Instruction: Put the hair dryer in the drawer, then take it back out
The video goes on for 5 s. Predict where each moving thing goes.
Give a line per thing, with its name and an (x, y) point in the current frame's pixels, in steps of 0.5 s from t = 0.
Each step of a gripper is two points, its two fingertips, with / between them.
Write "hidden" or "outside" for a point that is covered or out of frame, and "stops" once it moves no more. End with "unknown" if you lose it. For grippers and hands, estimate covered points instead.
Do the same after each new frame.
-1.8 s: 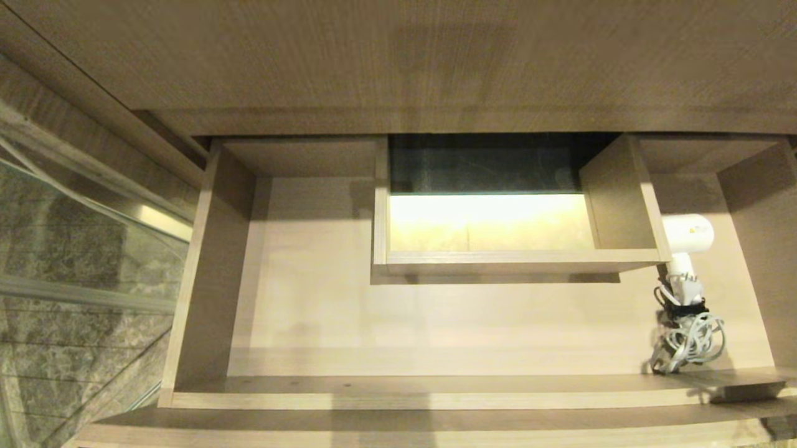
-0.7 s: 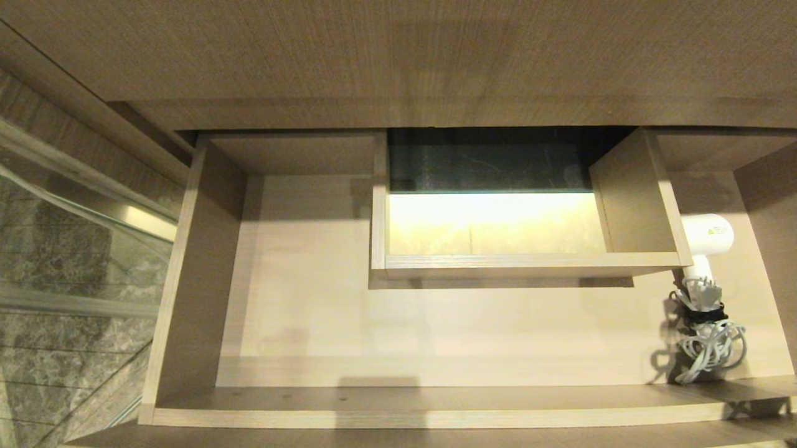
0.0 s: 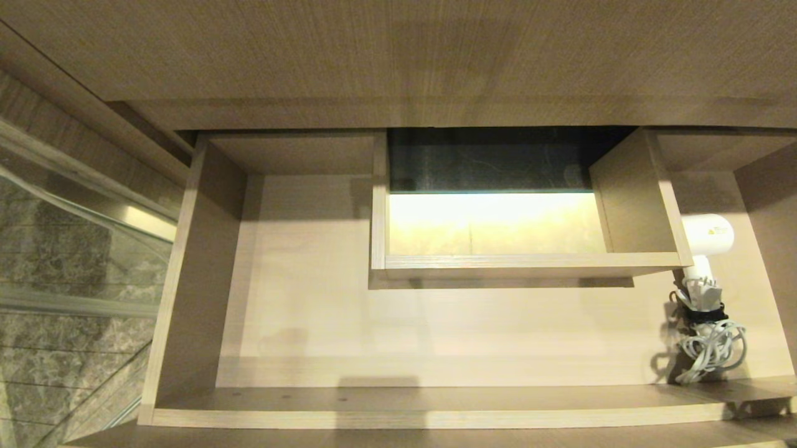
white hair dryer: (705, 290) (705, 290) (705, 290) (705, 290) (705, 290) (705, 290) (705, 290) (703, 291) (694, 294) (679, 298) (675, 300)

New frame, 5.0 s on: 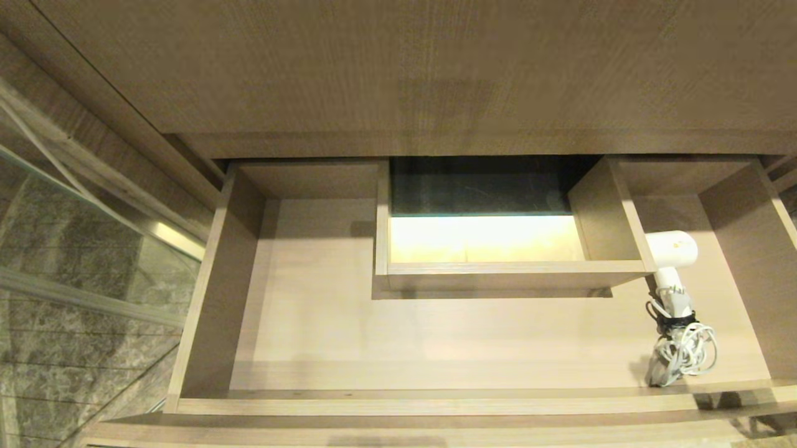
white hair dryer: (675, 300) (675, 300) (675, 300) (675, 300) (670, 283) (651, 232) hidden hidden hidden hidden hidden
light wooden drawer: (488, 300) (488, 300) (488, 300) (488, 300) (487, 283) (484, 237) (480, 193) (478, 180) stops
robot's right gripper: outside outside outside outside outside (778, 315)/(780, 315) (772, 284)/(775, 284) (786, 309)/(788, 308) outside outside outside

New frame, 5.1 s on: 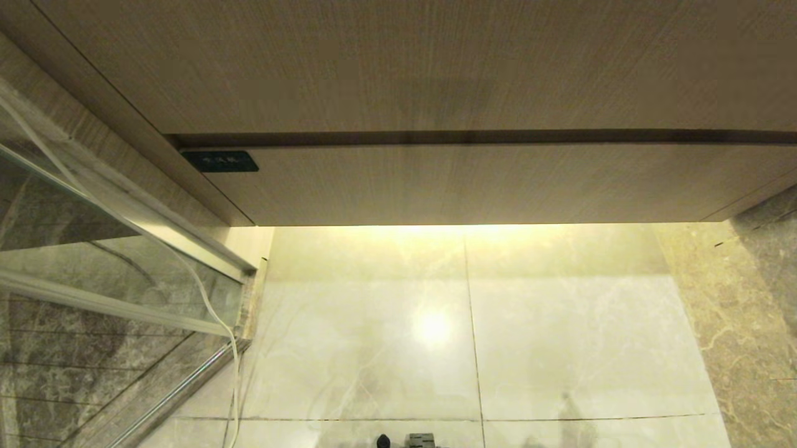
robot's right gripper: outside (741, 325)/(764, 245) (691, 258)/(721, 166) (632, 232)/(650, 146) (614, 224)/(625, 144) (605, 236)/(611, 160) (595, 232)/(601, 158) (588, 220)/(597, 147) (583, 217)/(592, 147) (580, 213)/(591, 144) (578, 213)/(592, 146)

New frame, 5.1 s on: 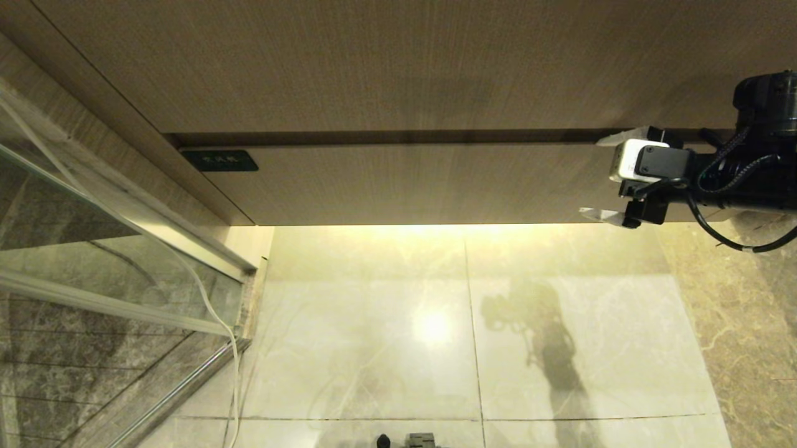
light wooden drawer: (478, 175) (478, 175) (478, 175) (478, 175) (478, 175) (478, 175) (478, 175) (478, 175) (478, 175) (478, 179) (480, 197)
robot's right gripper: (579, 213)/(593, 147) (582, 215)/(597, 147) (591, 226)/(607, 156) (591, 223)/(608, 153) (583, 212)/(603, 143) (577, 210)/(597, 144) (571, 203)/(595, 137) (563, 199)/(587, 137) (557, 207)/(579, 147) (561, 230)/(579, 170) (576, 258)/(589, 197)

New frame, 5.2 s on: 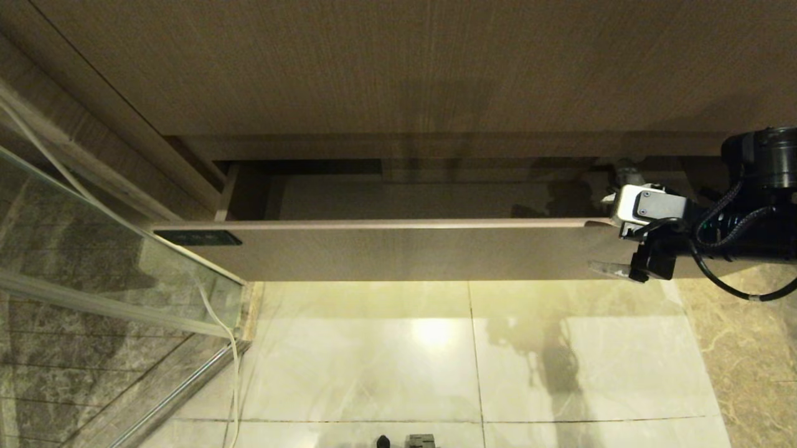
white hair dryer: (628, 175) (641, 209) (645, 219) (649, 225) (651, 234) (656, 247) (662, 262) (667, 277) (669, 284) stops
light wooden drawer: (481, 207) (483, 224) (483, 230) (483, 235) (484, 242) (485, 251) (487, 264) (488, 279) (488, 286) stops
robot's right gripper: (586, 273)/(597, 209) (625, 299)/(638, 227) (742, 385)/(758, 288) outside outside outside outside outside (765, 286)/(783, 280) (700, 276)/(753, 262) (664, 270)/(726, 257)

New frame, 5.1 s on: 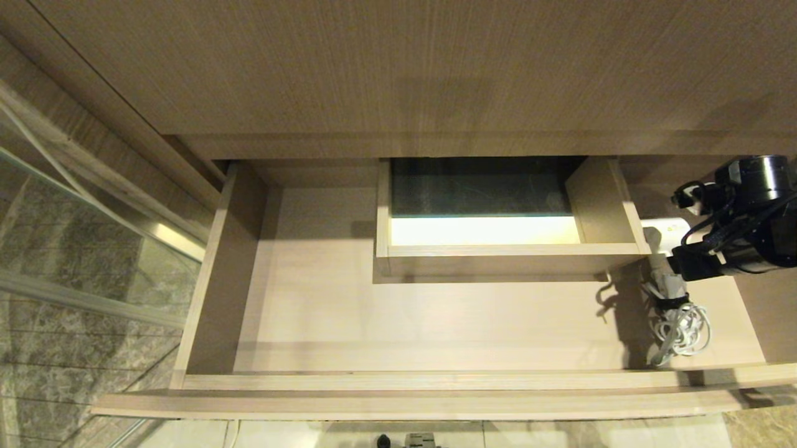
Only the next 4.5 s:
white hair dryer: (670, 285) (670, 285) (670, 285) (670, 285) (670, 285) (670, 285) (670, 285) (675, 282) (694, 277) (713, 273)
robot's right gripper: (663, 271)/(725, 257) (664, 277)/(733, 270) (660, 281)/(729, 275) (640, 272)/(704, 269) (626, 269)/(685, 266) (624, 269)/(682, 266) (637, 270)/(664, 268) (646, 264)/(667, 263) (666, 264)/(688, 261) (693, 268)/(717, 265)

